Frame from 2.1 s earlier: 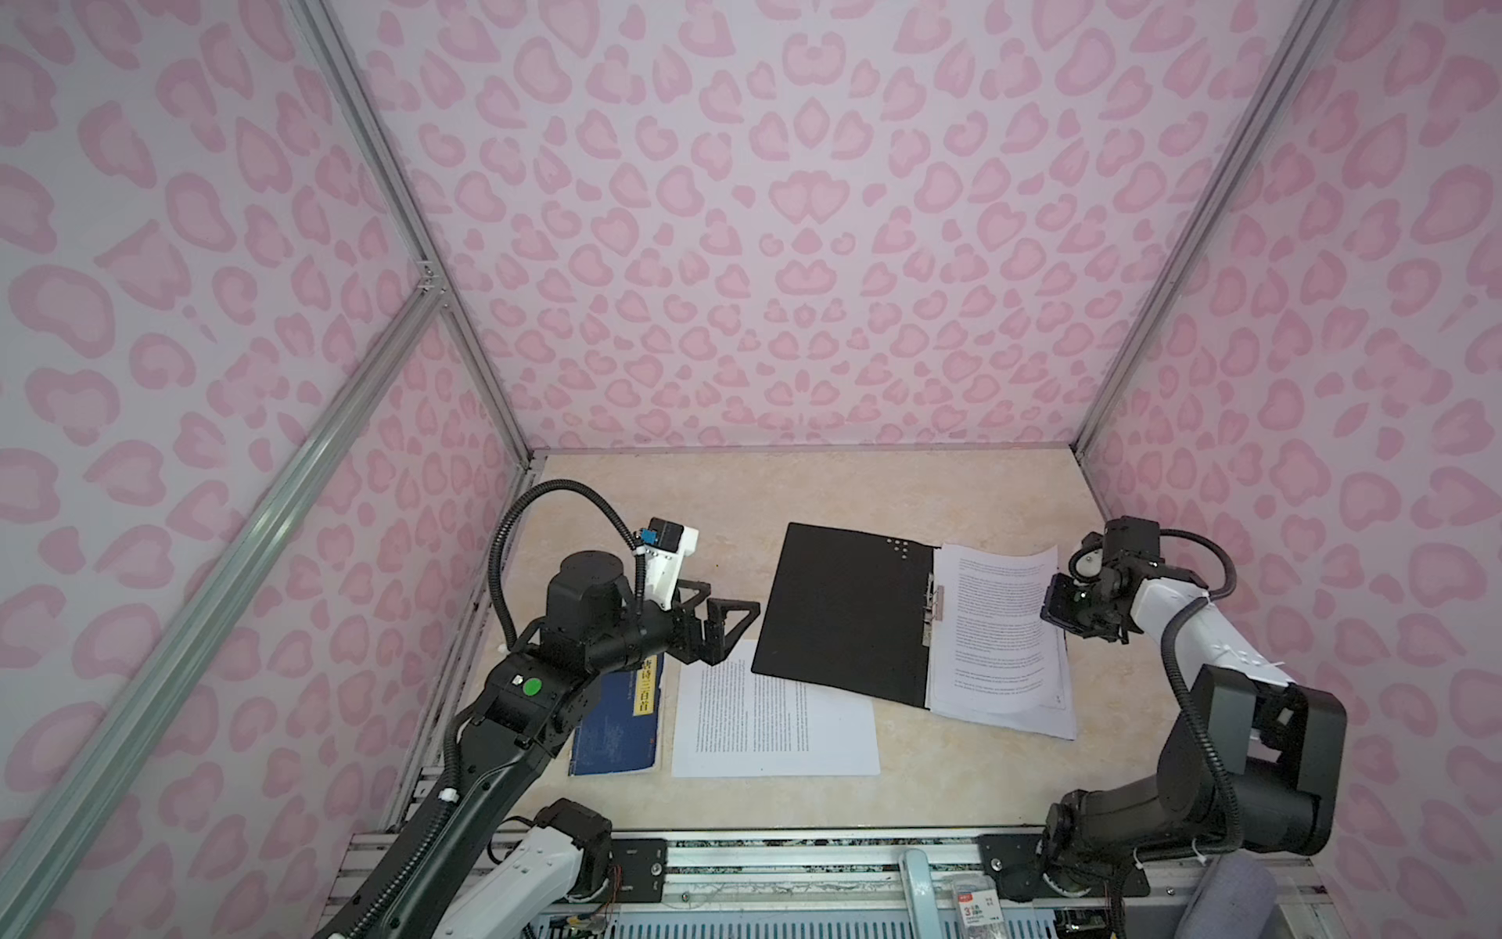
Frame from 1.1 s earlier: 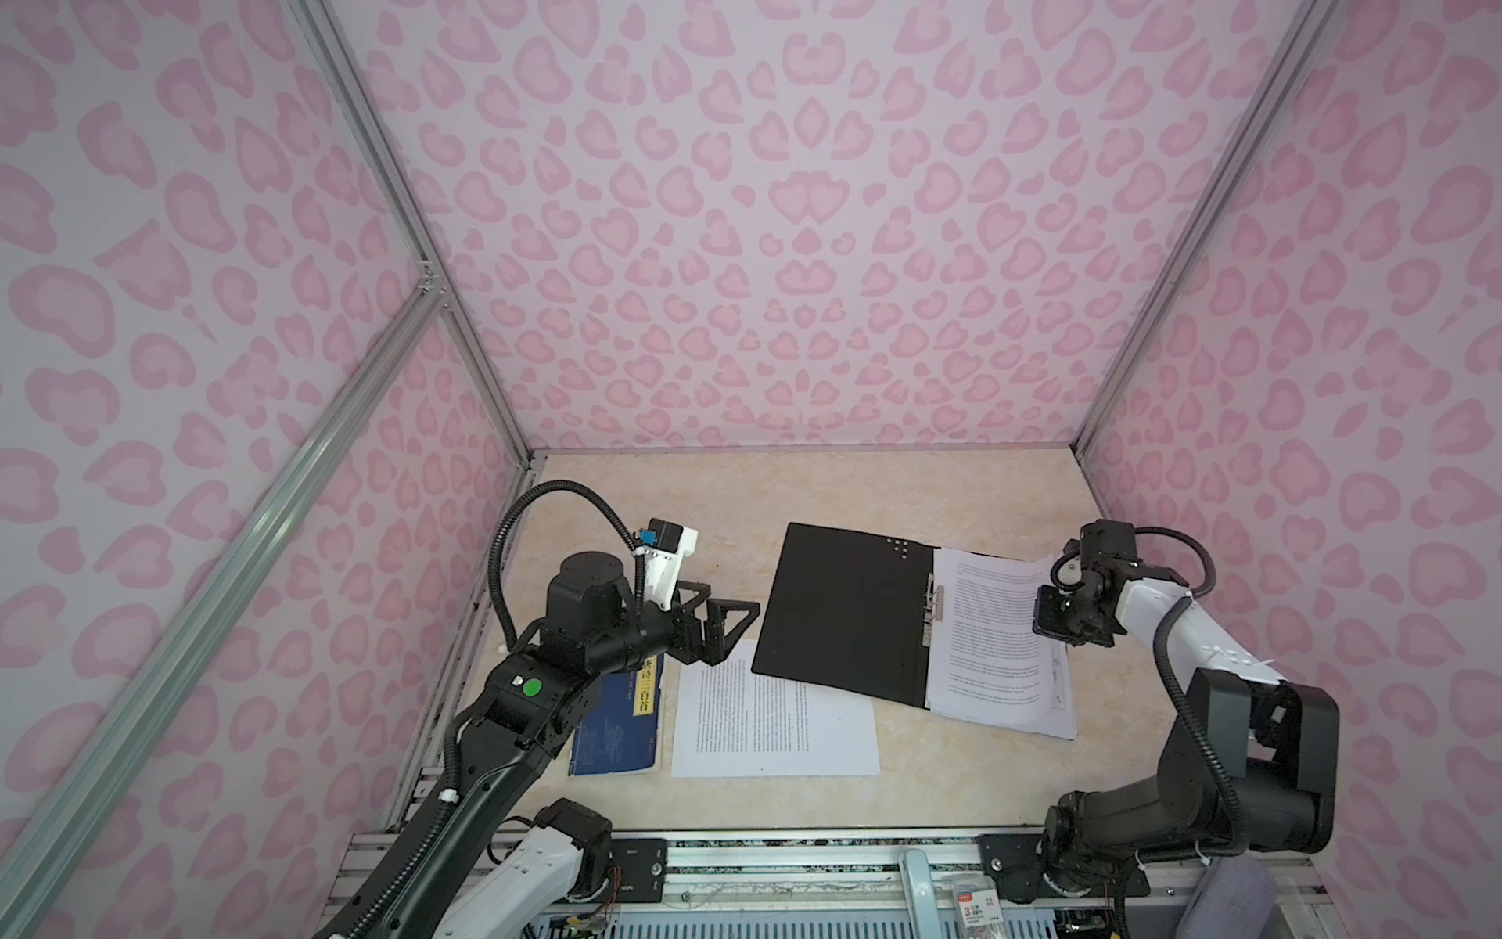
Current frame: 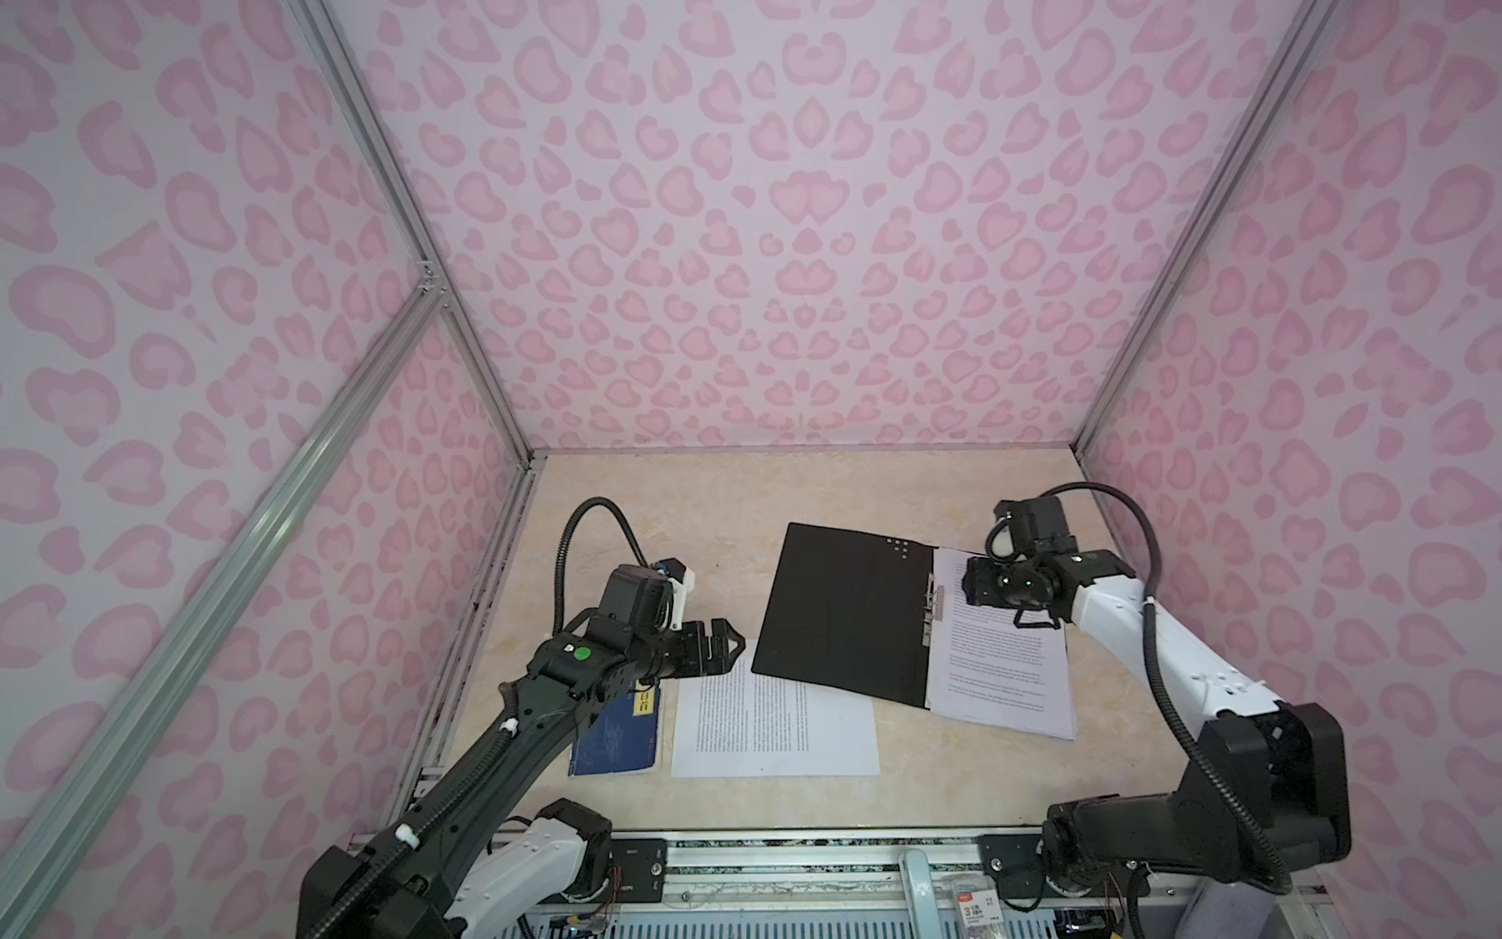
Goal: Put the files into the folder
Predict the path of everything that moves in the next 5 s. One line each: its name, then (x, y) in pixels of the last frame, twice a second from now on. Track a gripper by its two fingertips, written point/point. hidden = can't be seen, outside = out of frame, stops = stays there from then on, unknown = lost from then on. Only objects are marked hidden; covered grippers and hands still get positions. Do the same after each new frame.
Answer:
printed white paper sheet: (774, 707) (774, 707) (774, 707) (774, 707) (774, 707) (784, 704) (782, 704) (782, 704) (763, 662) (728, 594) (725, 541)
robot's left gripper: (690, 648)/(743, 642) (683, 655)/(739, 642) (680, 642)/(736, 631) (679, 646)/(734, 638) (701, 650)/(755, 638) (725, 650)/(774, 632) (719, 672)/(767, 653) (716, 693)/(766, 669) (729, 669)/(731, 668) (699, 592)/(701, 591) (729, 474)/(731, 472)
robot's right gripper: (964, 584)/(999, 587) (833, 627)/(856, 622) (828, 637)/(840, 634) (825, 637)/(828, 636) (820, 637)/(822, 637) (820, 637)/(821, 637) (820, 637)/(821, 637) (821, 638)/(822, 638) (822, 639)/(830, 639) (827, 608)/(857, 609) (892, 536)/(917, 563)

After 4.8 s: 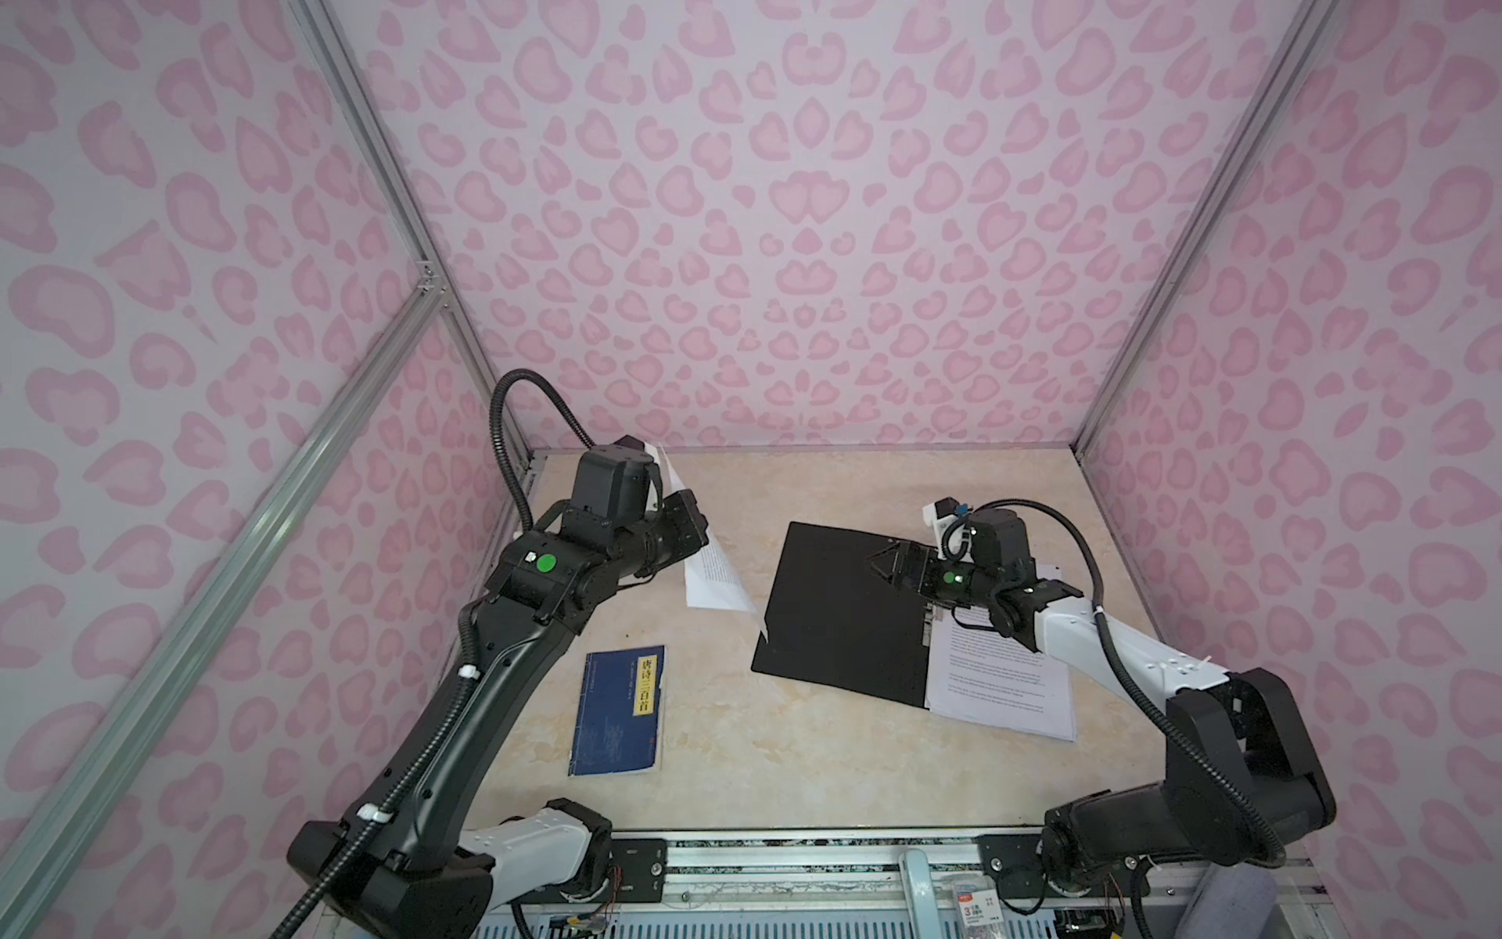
printed white paper sheet: (706, 554) (753, 522) (799, 490) (809, 508) (822, 510) (883, 508) (961, 587) (996, 631) stops
robot's left gripper: (703, 520)/(705, 519) (781, 440)/(782, 439) (787, 465)/(789, 464) (787, 480)/(788, 478) (771, 497)/(774, 492) (688, 525)/(735, 506) (699, 580)/(749, 580) (707, 592)/(759, 603) stops
robot's right gripper: (867, 561)/(901, 576) (900, 500)/(906, 537) (867, 490)/(861, 528) (857, 509)/(851, 537) (854, 510)/(854, 511) (923, 467)/(924, 468) (1000, 590)/(1002, 590) (1047, 610)/(1049, 610) (1041, 610)/(1044, 610) (1029, 614)/(1031, 614) (1026, 624)/(1028, 624)

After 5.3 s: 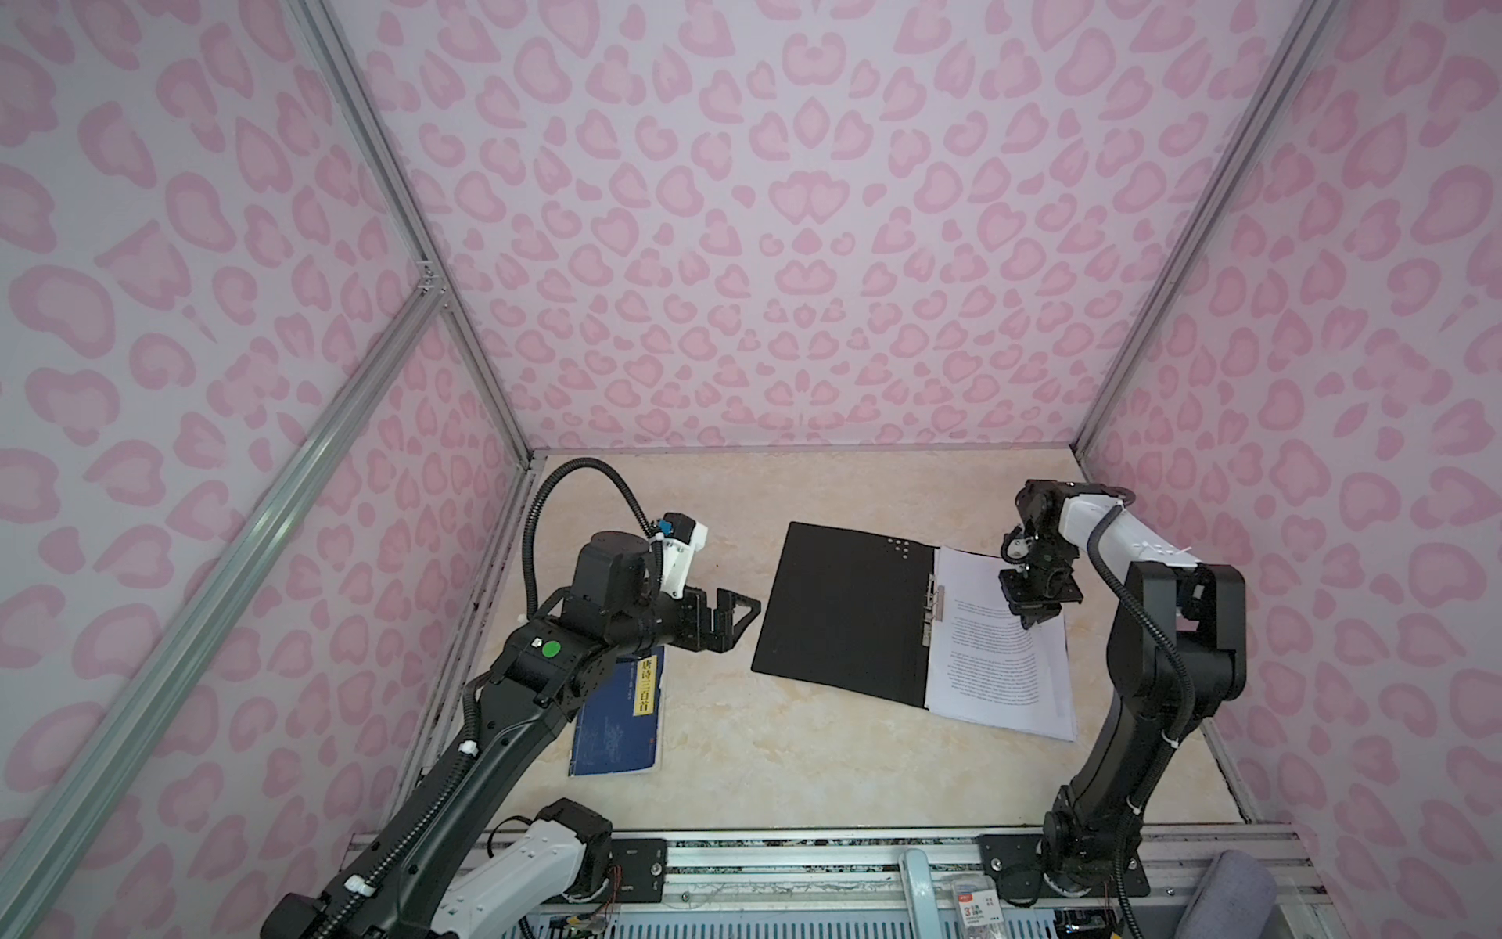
orange folder with black interior: (918, 627) (918, 627) (918, 627) (918, 627) (918, 627) (911, 626) (893, 624) (861, 622) stops
printed white paper sheet: (1000, 641) (1000, 641) (1000, 641) (1000, 641) (1000, 641) (992, 638) (972, 631) (936, 620) stops
robot's left gripper: (707, 596)/(758, 606) (707, 596)/(759, 606) (699, 594)/(753, 600) (755, 622)/(806, 620) (812, 615)/(862, 612) (807, 620)/(857, 613) (765, 631)/(814, 618) (732, 654)/(782, 637) (772, 601)/(818, 585) (762, 619)/(806, 599) (759, 622)/(803, 601)
robot's right gripper: (1026, 626)/(1028, 626) (1012, 626)/(1039, 625) (1023, 606)/(1085, 615) (1041, 593)/(1085, 630) (1045, 577)/(1078, 615) (1037, 573)/(1068, 609) (1001, 563)/(1029, 596) (964, 556)/(990, 587) (864, 534)/(900, 545) (835, 562)/(868, 568) (832, 569)/(864, 576)

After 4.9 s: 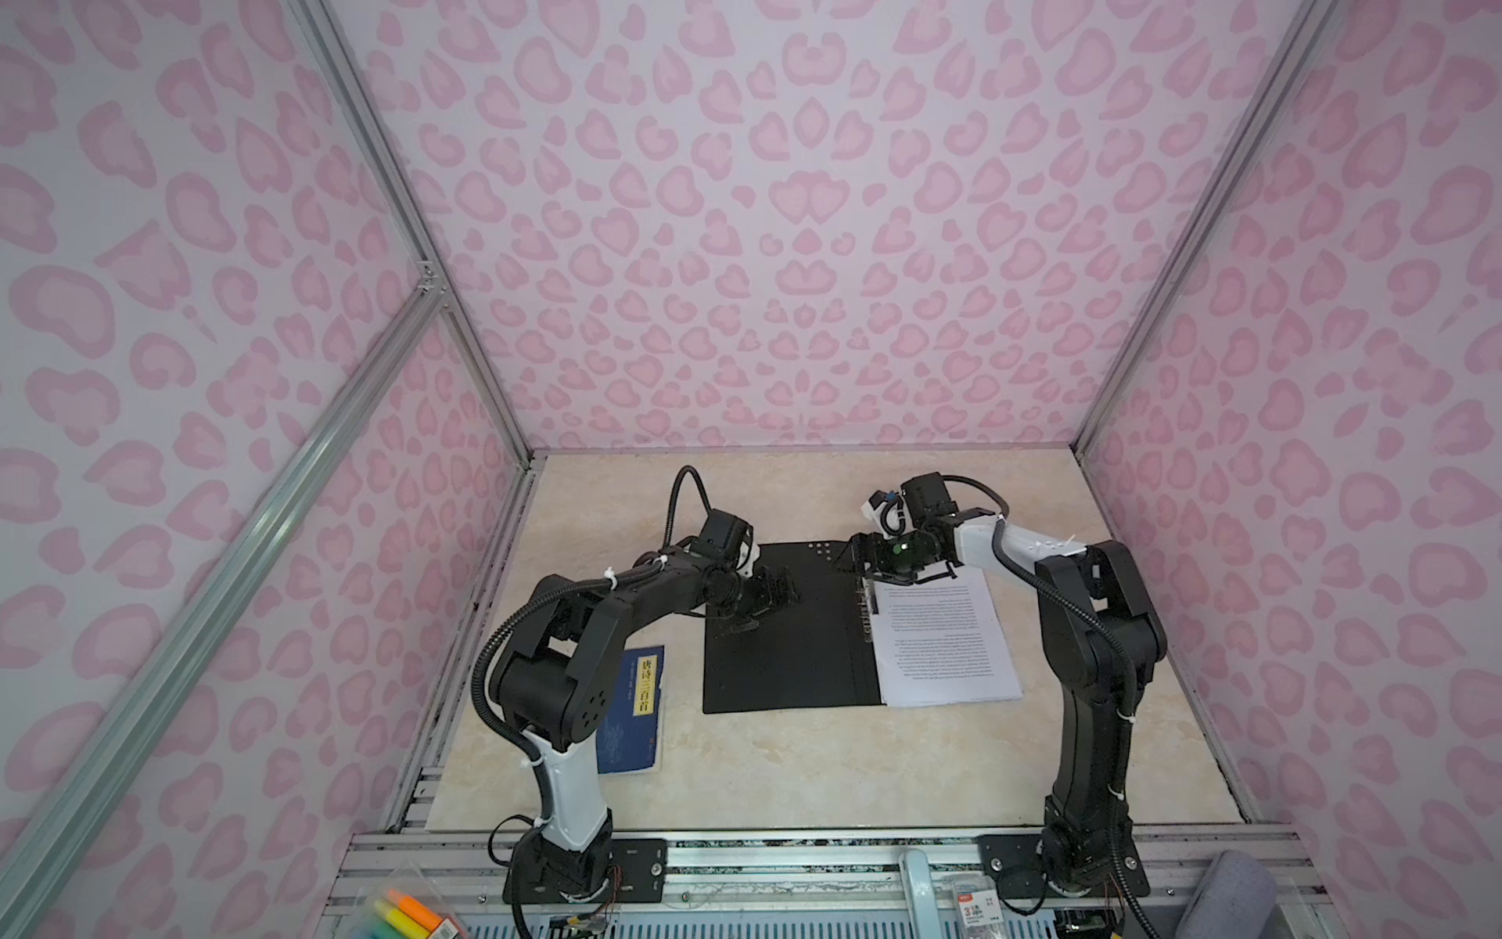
robot's left gripper: (759, 622)/(803, 602) (759, 622)/(803, 602) (756, 621)/(801, 600) (753, 617)/(797, 595) (756, 608)/(802, 587) (787, 569)/(835, 554) (780, 584)/(827, 569) (775, 583)/(822, 568) (773, 581)/(819, 564) stops
robot's right gripper: (832, 567)/(864, 574) (829, 569)/(858, 577) (828, 557)/(851, 568) (841, 568)/(863, 574) (884, 573)/(899, 585) (863, 581)/(878, 599) (860, 585)/(868, 596) (861, 593)/(863, 596) (865, 607)/(865, 608) (870, 621)/(871, 622) (874, 636)/(875, 637)

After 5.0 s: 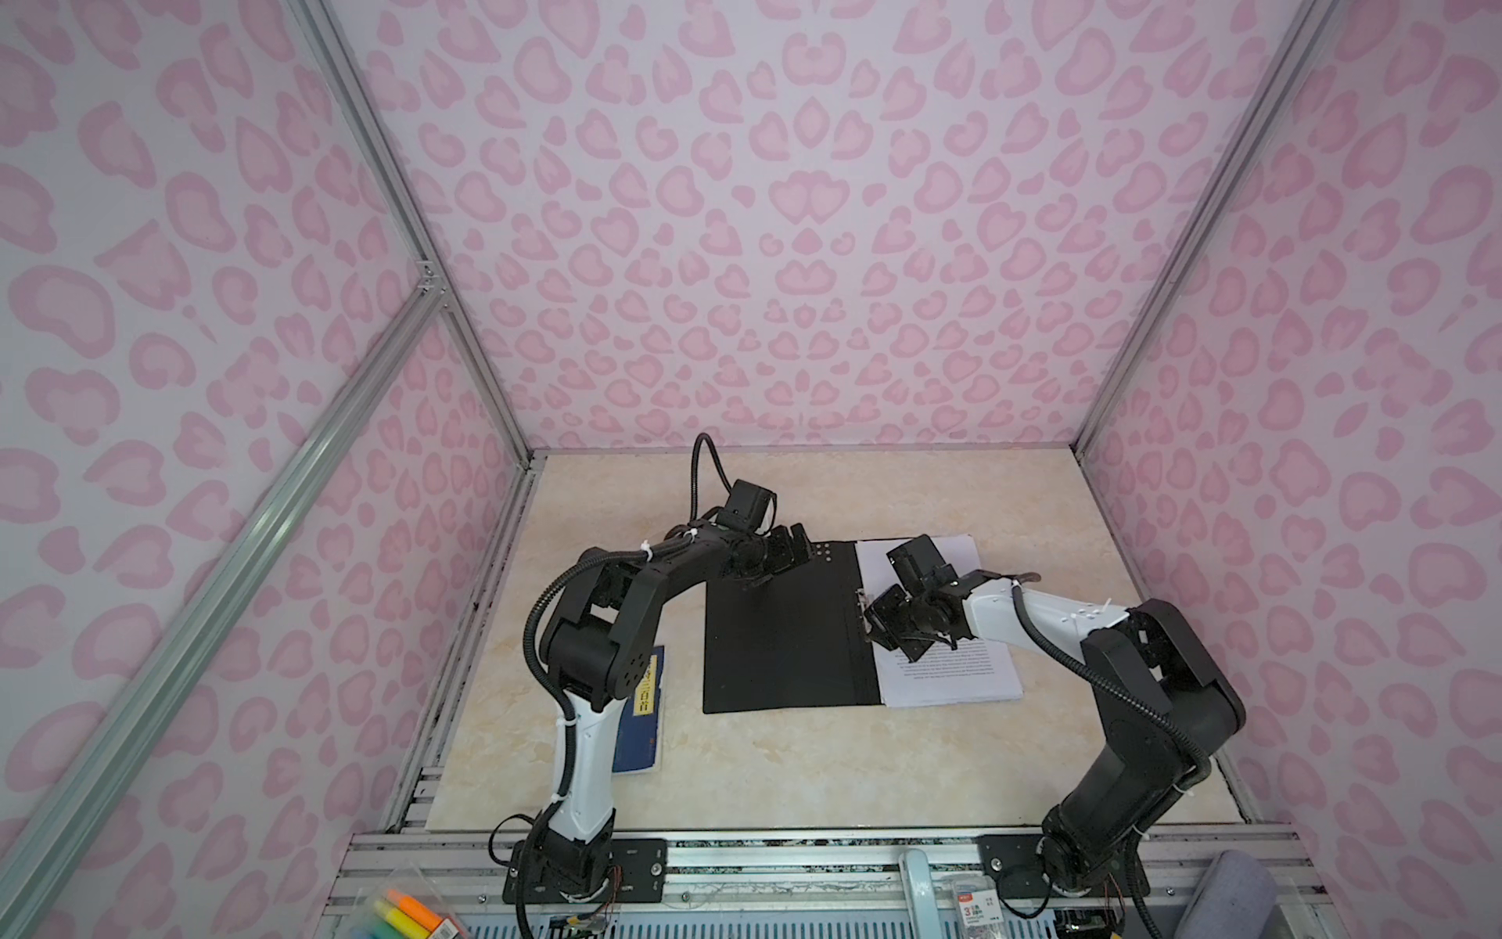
orange folder with black interior: (861, 622) (861, 622) (857, 617) (857, 617) (857, 617) (857, 617) (859, 617) (867, 607) (887, 593) stops
robot's left gripper: (770, 575)/(813, 555) (770, 575)/(812, 554) (771, 572)/(812, 551) (771, 570)/(813, 548) (755, 558)/(802, 539) (692, 608)/(743, 593) (705, 615)/(753, 598) (724, 569)/(766, 545) (900, 540)/(942, 529) (861, 555)/(905, 541) (833, 604)/(879, 594)
robot's right gripper: (874, 636)/(875, 637) (873, 640)/(874, 641) (865, 632)/(866, 633) (855, 610)/(872, 633) (933, 544)/(964, 579) (969, 570)/(1005, 605) (971, 582)/(1006, 617) (969, 578)/(1000, 612) (979, 566)/(1003, 604) (999, 543)/(1023, 580) (938, 577)/(969, 603)

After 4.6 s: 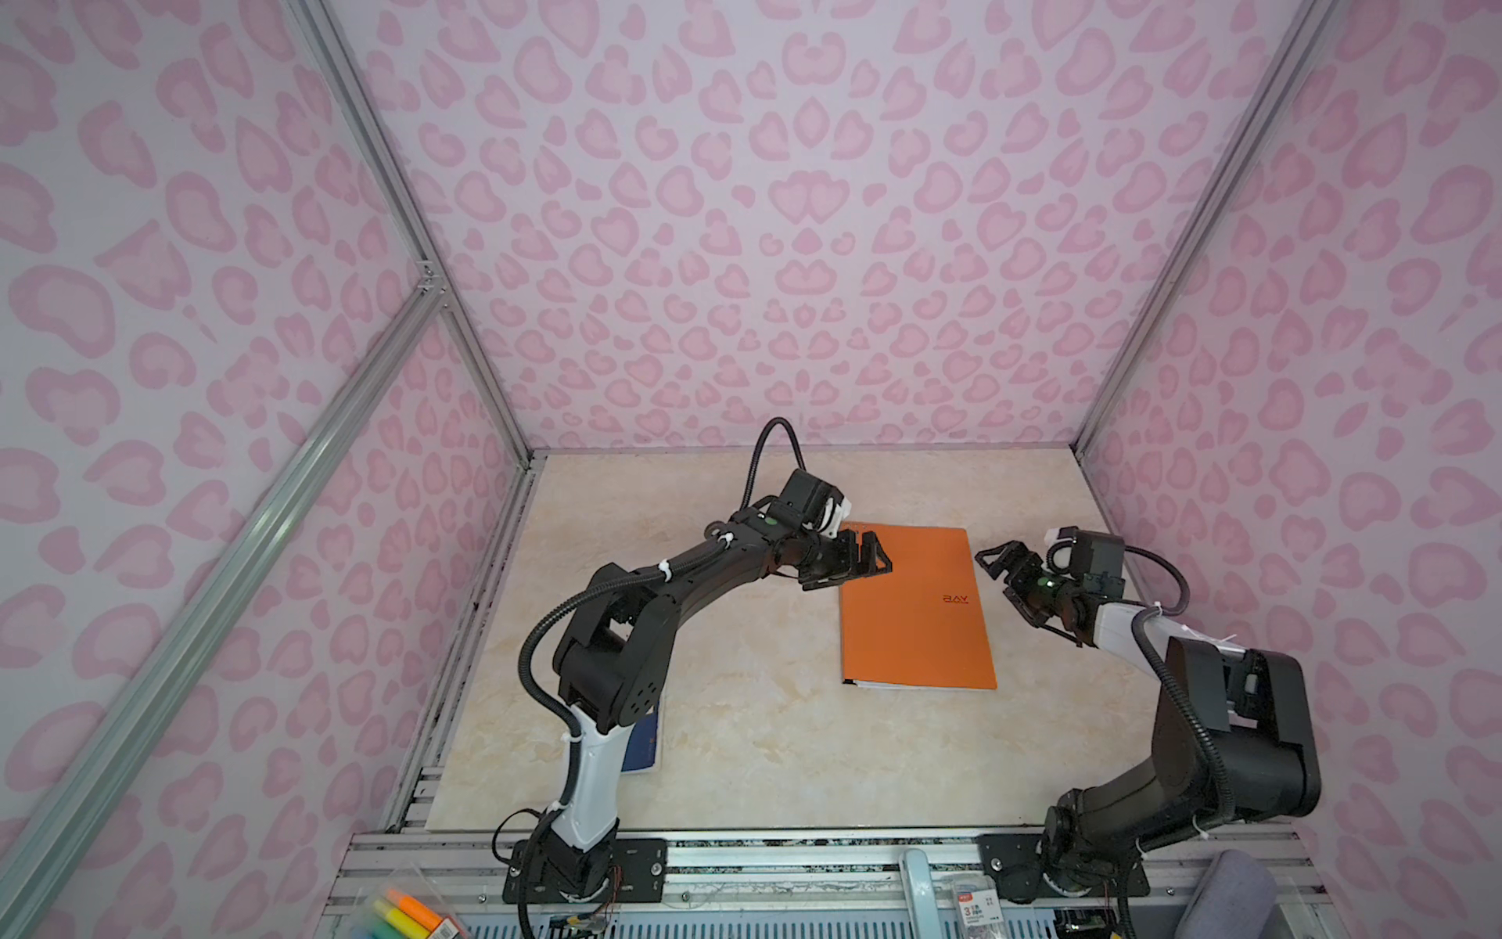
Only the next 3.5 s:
orange folder with black interior: (913, 603) (890, 595) (814, 606) stops
robot's left gripper: (845, 578)/(891, 566) (825, 604)/(870, 591) (761, 619)/(805, 602) (716, 597)/(767, 578) (565, 555)/(626, 527) (527, 581)/(585, 552) (544, 595)/(602, 574) (555, 587)/(614, 571)
robot's right gripper: (979, 555)/(1005, 589) (925, 574)/(958, 596) (853, 585)/(882, 605) (873, 559)/(909, 584) (982, 492)/(1032, 519) (1014, 571)/(1075, 591) (1018, 588)/(1079, 605) (989, 566)/(1048, 572)

